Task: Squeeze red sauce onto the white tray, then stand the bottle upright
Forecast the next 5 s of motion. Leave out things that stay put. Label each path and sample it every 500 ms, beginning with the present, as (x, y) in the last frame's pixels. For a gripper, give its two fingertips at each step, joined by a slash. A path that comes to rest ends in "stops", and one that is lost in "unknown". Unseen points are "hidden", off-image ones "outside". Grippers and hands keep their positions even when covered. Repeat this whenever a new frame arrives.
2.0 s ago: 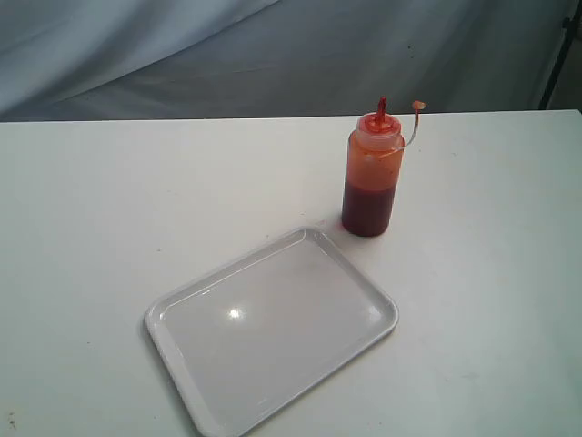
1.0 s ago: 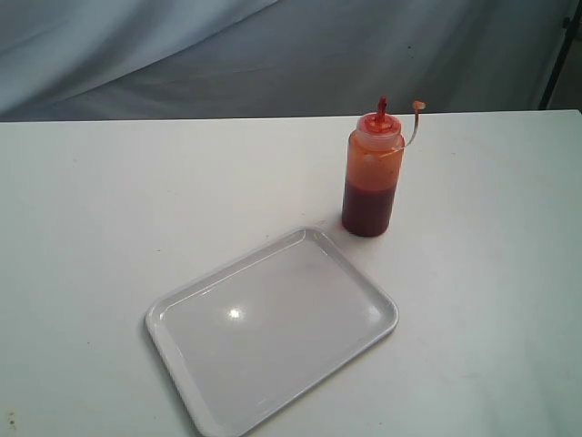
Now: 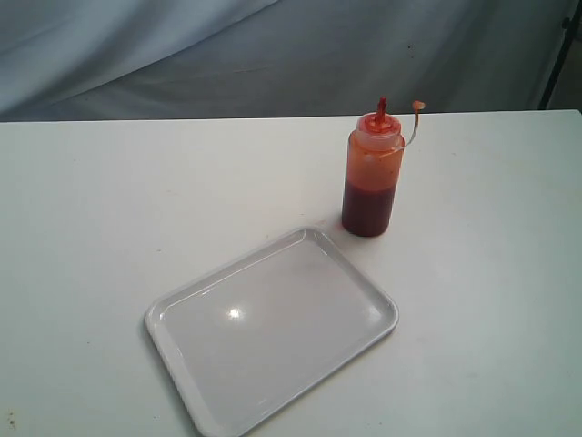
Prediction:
robot's right gripper: outside outside outside (507, 84)/(507, 84) (476, 81)/(476, 81) (390, 90)/(390, 90) (377, 121)/(377, 121) (378, 118)/(378, 118) (330, 136)/(416, 100) (329, 142)/(414, 107) (332, 181)/(410, 146)

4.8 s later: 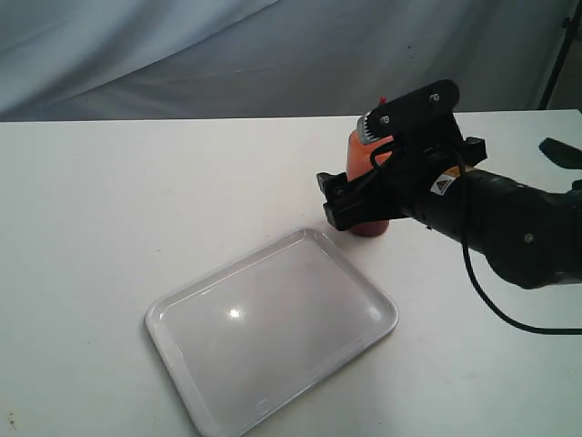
red sauce squeeze bottle: (372, 176) (372, 176) (372, 176) (372, 176) (372, 176) (372, 176) (369, 175) (361, 160) (358, 135) (353, 120) (341, 123)
robot's right gripper: (324, 180)/(402, 144) (369, 182)/(452, 148) (348, 184)/(426, 169) (335, 151)/(412, 140) (337, 163)/(411, 147) (325, 149)/(394, 137) (339, 151)/(386, 143) (332, 140)/(380, 131) (319, 96)/(368, 64) (288, 135)/(321, 78) (286, 133)/(324, 81)

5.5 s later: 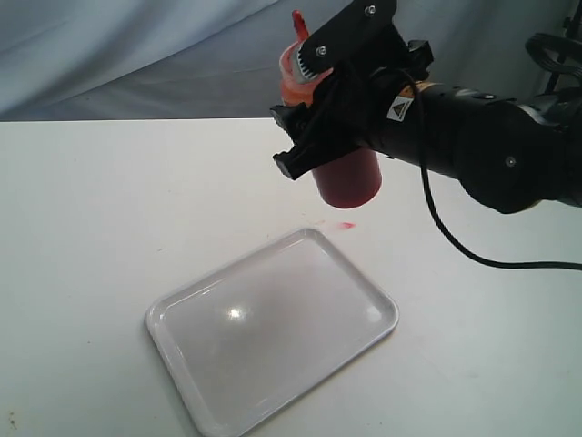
red sauce squeeze bottle: (330, 126) (325, 119) (340, 102) (342, 98) (318, 111) (271, 125) (250, 118) (245, 111) (241, 106) (234, 104) (222, 115)
robot's left gripper: outside outside (10, 55)/(10, 55) (151, 156)/(209, 177) (209, 167)/(263, 208) (233, 170)/(285, 226) (222, 171)/(276, 227) (223, 179)/(278, 232) (212, 151)/(272, 204) (226, 167)/(266, 204) (213, 187)/(249, 231)
robot's right gripper: (280, 111)/(329, 71) (277, 95)/(331, 67) (294, 71)/(351, 56) (299, 64)/(356, 53) (286, 68)/(341, 65) (227, 85)/(283, 81) (186, 70)/(243, 63) (188, 59)/(246, 56) (183, 52)/(241, 53) (180, 51)/(238, 54) (182, 71)/(241, 67)

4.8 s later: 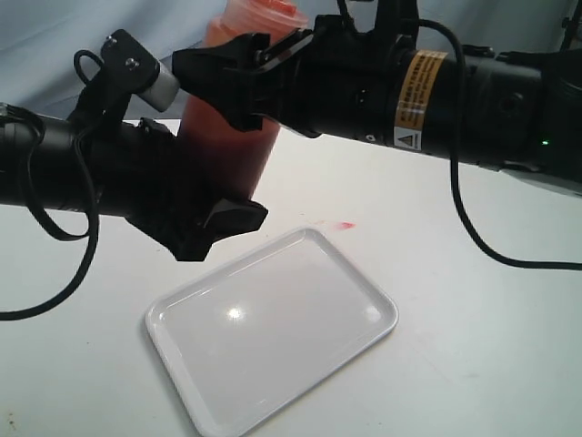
red sauce squeeze bottle: (232, 107) (208, 127) (201, 161) (199, 181) (200, 193) (173, 235) (145, 255) (154, 281) (157, 291) stops
robot's left gripper: (224, 176)/(261, 218) (184, 178)/(220, 228) (164, 198)/(196, 252) (153, 208)/(179, 267) (146, 210)/(171, 270) (110, 228)/(128, 292) (98, 226)/(115, 291) (115, 262)/(120, 333) (123, 264)/(126, 336) (126, 264)/(129, 336) (134, 261)/(136, 334)
robot's right gripper: (178, 59)/(236, 59) (176, 82)/(240, 70) (190, 149)/(253, 115) (211, 202)/(268, 158) (255, 239)/(308, 194) (277, 291)/(326, 242) (267, 336)/(303, 270) (241, 329)/(268, 243) (180, 341)/(211, 253) (149, 347)/(181, 261) (159, 336)/(187, 267)

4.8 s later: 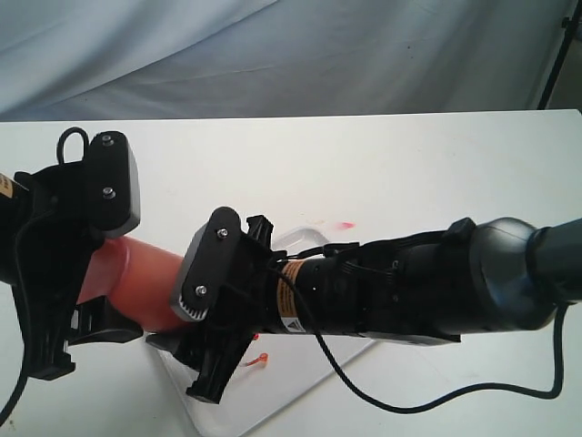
robot's left gripper: (133, 262)/(136, 335) (135, 260)/(137, 333) (135, 260)/(137, 333) (135, 261)/(137, 334) (137, 254)/(141, 326) (138, 254)/(142, 325) (138, 254)/(142, 326) (142, 251)/(146, 324) (148, 236)/(156, 306) (139, 254)/(141, 327) (139, 254)/(141, 327)
robot's right gripper: (154, 336)/(186, 264) (160, 334)/(188, 266) (159, 334)/(186, 266) (151, 341)/(196, 248) (160, 324)/(194, 258) (161, 324)/(195, 259) (161, 324)/(195, 259) (159, 324)/(211, 238) (183, 296)/(245, 214) (185, 267)/(265, 192) (239, 298)/(301, 292)

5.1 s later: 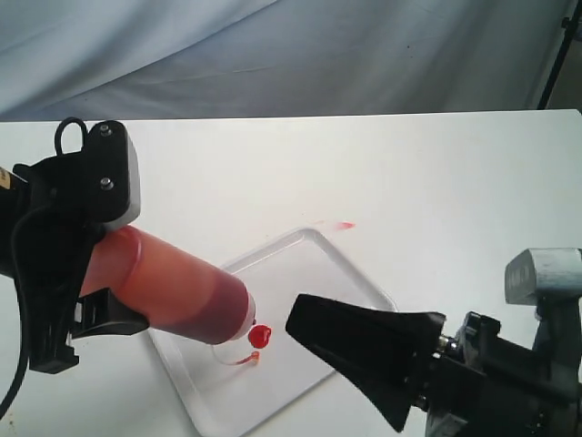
red sauce squeeze bottle: (165, 287) (170, 249) (166, 249) (163, 248) (159, 247) (150, 248) (156, 245) (169, 246) (175, 237) (179, 239) (195, 255)
robot's left gripper: (139, 253)/(142, 326) (139, 212)/(147, 294) (138, 208)/(147, 292) (139, 208)/(148, 291) (139, 207)/(149, 290) (140, 206)/(149, 288) (144, 203)/(155, 283) (158, 204)/(169, 286) (164, 197)/(176, 279) (162, 182)/(179, 275) (98, 105)/(134, 244)
robot's right gripper: (286, 311)/(320, 319) (181, 329)/(223, 370) (131, 275)/(174, 327) (100, 336)/(158, 363) outside (242, 417)/(298, 296) (202, 337)/(265, 230) (144, 307)/(211, 203) (140, 281)/(185, 212) (146, 281)/(190, 214) (173, 298)/(209, 230)

